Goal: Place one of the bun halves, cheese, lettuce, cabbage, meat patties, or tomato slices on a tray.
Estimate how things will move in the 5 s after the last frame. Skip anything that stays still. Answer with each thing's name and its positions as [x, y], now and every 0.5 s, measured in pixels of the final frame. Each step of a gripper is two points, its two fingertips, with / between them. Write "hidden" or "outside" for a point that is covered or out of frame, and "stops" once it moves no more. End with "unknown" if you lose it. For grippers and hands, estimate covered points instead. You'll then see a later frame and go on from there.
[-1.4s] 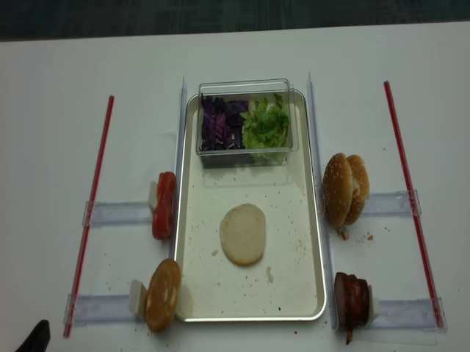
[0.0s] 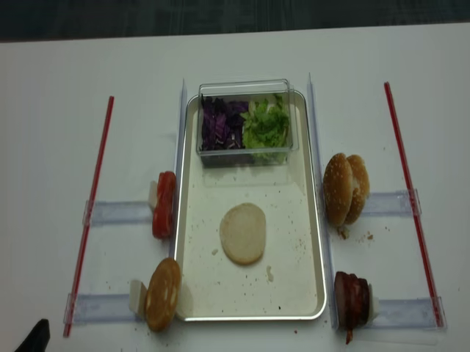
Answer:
right gripper: outside outside [443, 65]/[469, 65] [422, 75]/[458, 74] [389, 90]/[436, 87] [362, 90]/[408, 83] [335, 91]/[381, 80] [307, 97]/[351, 82] [275, 112]/[317, 94] [247, 127]/[288, 106] [248, 131]/[286, 111]

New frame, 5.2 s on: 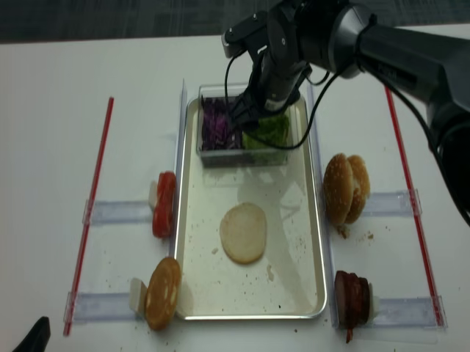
green lettuce leaf: [267, 122] [267, 122] [267, 122] [267, 122] [267, 124] [267, 125] [267, 124] [266, 122] [265, 116] [262, 111] [258, 105]
right gripper: [248, 133]/[286, 114] [248, 137]/[284, 118] [250, 138]/[284, 120] [257, 134]/[286, 119] [257, 140]/[278, 128] [262, 137]/[273, 131] [264, 133]/[269, 131] [262, 129]/[268, 127] [262, 123]/[267, 121] [259, 118]/[264, 116] [255, 114]/[260, 111]

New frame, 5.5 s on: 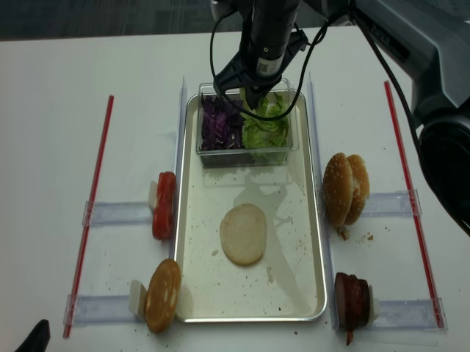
green lettuce leaf: [254, 100] [252, 116] [249, 132] [248, 170] [247, 206] [245, 215] [245, 228] stops
right gripper: [251, 109]/[256, 107] [248, 125]/[252, 123] [244, 141]/[249, 138] [244, 178]/[249, 175] [243, 214]/[248, 211] [242, 223]/[246, 220] [242, 238]/[246, 235] [241, 240]/[245, 237] [240, 240]/[245, 238] [240, 241]/[245, 238] [238, 242]/[248, 233]

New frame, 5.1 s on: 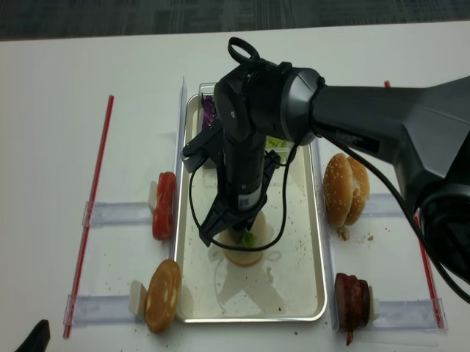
right gripper: [237, 242]/[249, 232] [229, 253]/[260, 218] [229, 259]/[266, 214] [223, 241]/[260, 196] [214, 213]/[255, 166] [212, 190]/[255, 141] [227, 172]/[270, 125] [273, 135]/[318, 97] [339, 102]/[389, 78] [404, 69]/[460, 59] [409, 68]/[464, 62]

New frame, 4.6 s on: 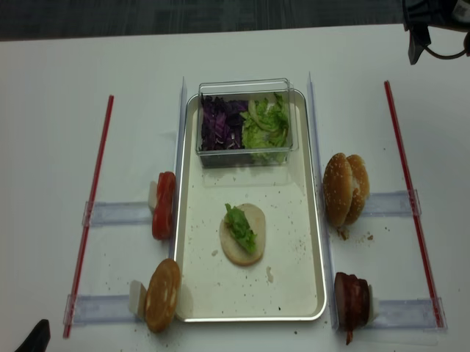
right gripper: [412, 65]/[469, 56] [409, 70]/[464, 64] [425, 110]/[469, 110] [462, 155]/[469, 155] outside outside outside outside outside outside outside

